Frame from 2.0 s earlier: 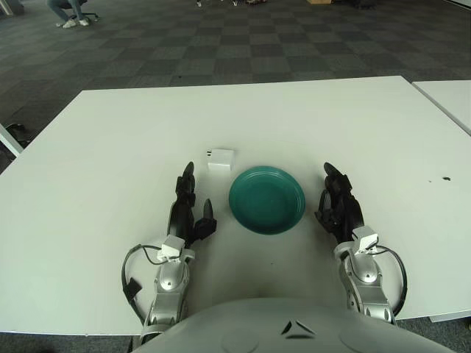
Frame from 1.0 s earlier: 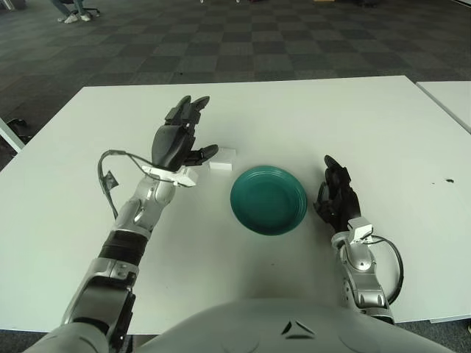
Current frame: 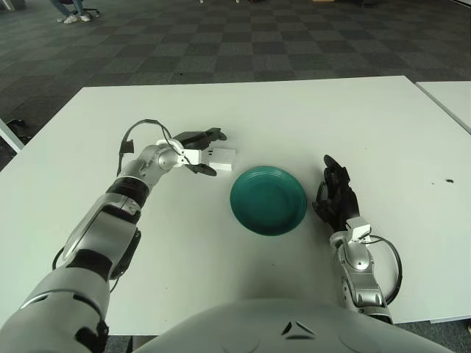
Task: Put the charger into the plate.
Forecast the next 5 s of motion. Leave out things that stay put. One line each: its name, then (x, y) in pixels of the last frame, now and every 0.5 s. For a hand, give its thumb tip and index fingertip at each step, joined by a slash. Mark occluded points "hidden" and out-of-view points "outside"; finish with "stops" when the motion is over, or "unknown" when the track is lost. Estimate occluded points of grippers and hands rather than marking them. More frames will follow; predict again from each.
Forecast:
white charger: (221, 160) (221, 160) (221, 160) (221, 160) (221, 160) (222, 160) (220, 156) (219, 156) (218, 156) (221, 151) (239, 157)
left robot hand: (216, 174)/(226, 138) (218, 176)/(228, 143) (217, 177)/(227, 145) (219, 178)/(227, 146) (223, 174)/(228, 146) (226, 172)/(229, 146) (222, 168)/(225, 145) (219, 168)/(224, 145) (217, 168)/(223, 144) (219, 164)/(226, 138) (237, 172)/(248, 143)

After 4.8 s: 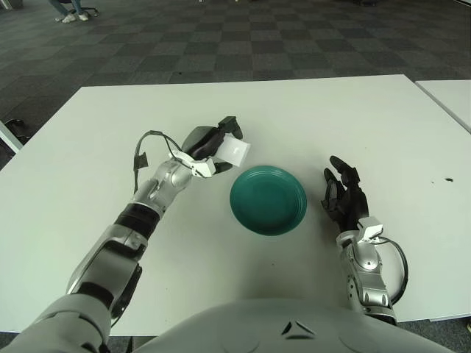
white charger: (233, 151) (249, 167) (260, 181) (268, 194) (266, 200) (265, 198) (264, 196) (266, 198) stops
left robot hand: (231, 165)/(241, 138) (246, 182)/(260, 152) (255, 197)/(271, 166) (262, 209)/(280, 179) (260, 214)/(278, 185) (258, 212)/(277, 185) (257, 210)/(276, 184) (253, 215)/(276, 182) (243, 205)/(254, 165) (230, 184)/(216, 139) (204, 173)/(179, 133)
right robot hand: (331, 180)/(331, 157) (331, 182)/(331, 157) (330, 181)/(332, 157) (329, 180)/(332, 157) (328, 180)/(330, 157) (328, 180)/(327, 156) (328, 179)/(325, 155) (330, 177)/(325, 154) (331, 175)/(324, 152) (330, 172)/(322, 151) (329, 167)/(321, 149)

